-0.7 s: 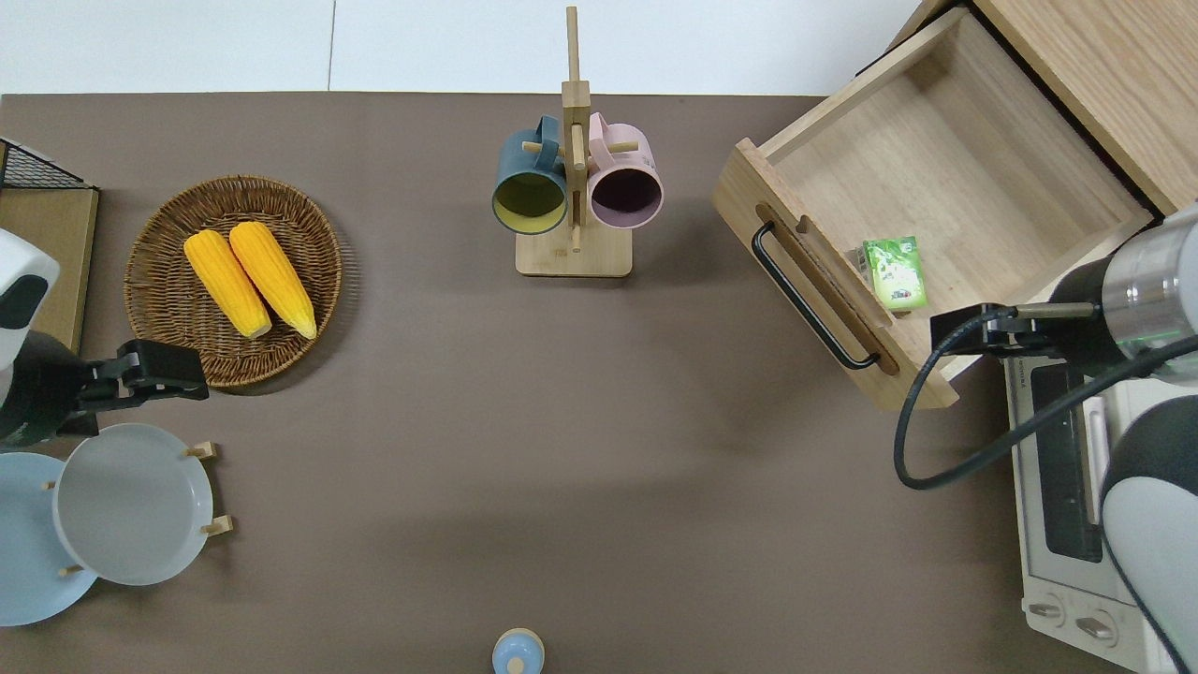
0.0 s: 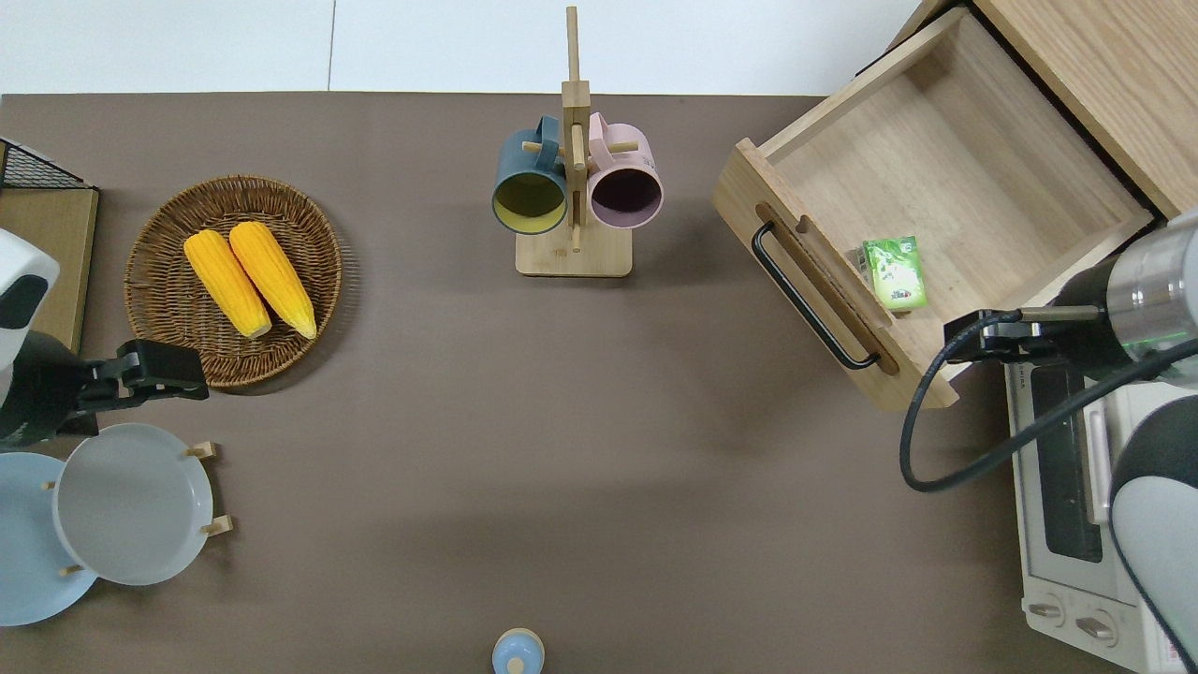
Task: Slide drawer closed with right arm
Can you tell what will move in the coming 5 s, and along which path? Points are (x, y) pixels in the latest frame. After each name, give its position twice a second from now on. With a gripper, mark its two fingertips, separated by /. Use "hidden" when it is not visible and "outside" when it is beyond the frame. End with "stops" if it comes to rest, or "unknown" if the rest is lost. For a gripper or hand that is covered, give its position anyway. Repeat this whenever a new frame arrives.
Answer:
right gripper: (945, 326)/(947, 356) (969, 323)/(971, 353) (950, 326)/(952, 356) (910, 332)/(910, 362) (857, 344)/(861, 371) (801, 359)/(810, 382) (745, 373)/(759, 392) (751, 354)/(766, 373) (766, 330)/(782, 350) (781, 307)/(798, 327) (814, 283)/(831, 304)

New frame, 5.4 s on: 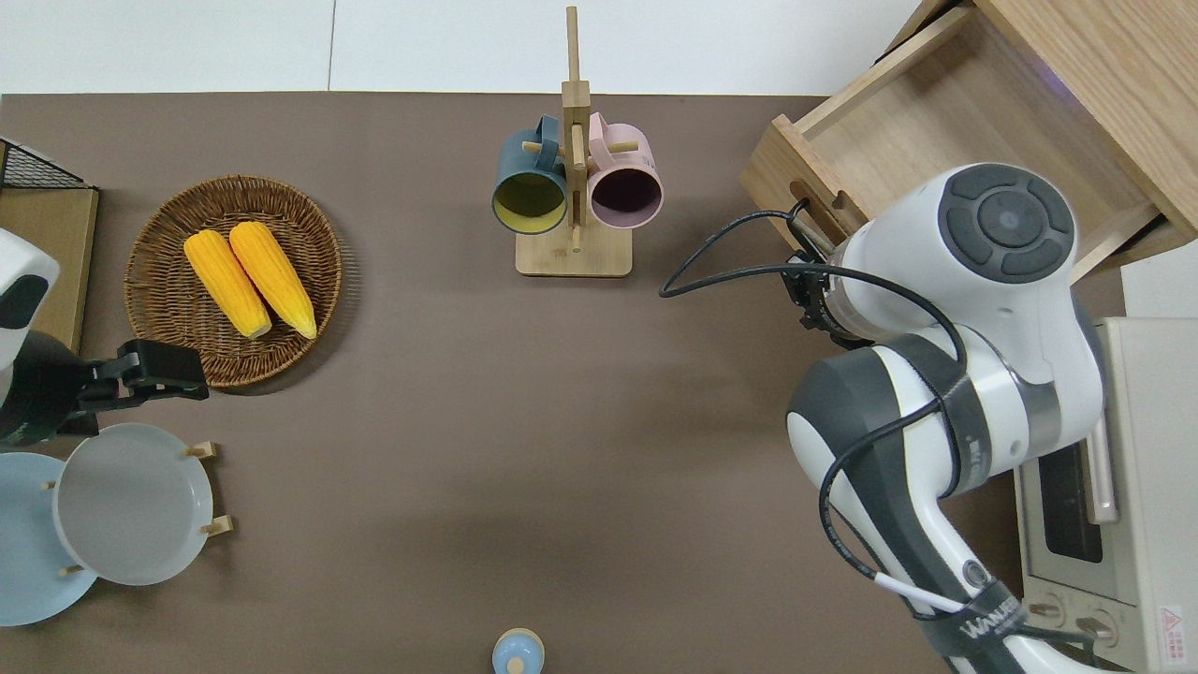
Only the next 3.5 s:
wooden drawer with black handle: (977, 180) (1020, 149) (1076, 109) (1129, 71) (1140, 62) (1149, 54) stops
small green packet: hidden (959, 222) (1017, 182) (1071, 144) hidden hidden hidden hidden
right gripper: (846, 264)/(863, 285) (889, 233)/(906, 254) (946, 193)/(963, 214) (1002, 155)/(1019, 176) (1013, 152)/(1030, 173) (1022, 155)/(1039, 176) (996, 233)/(1005, 258) (969, 311)/(972, 341)

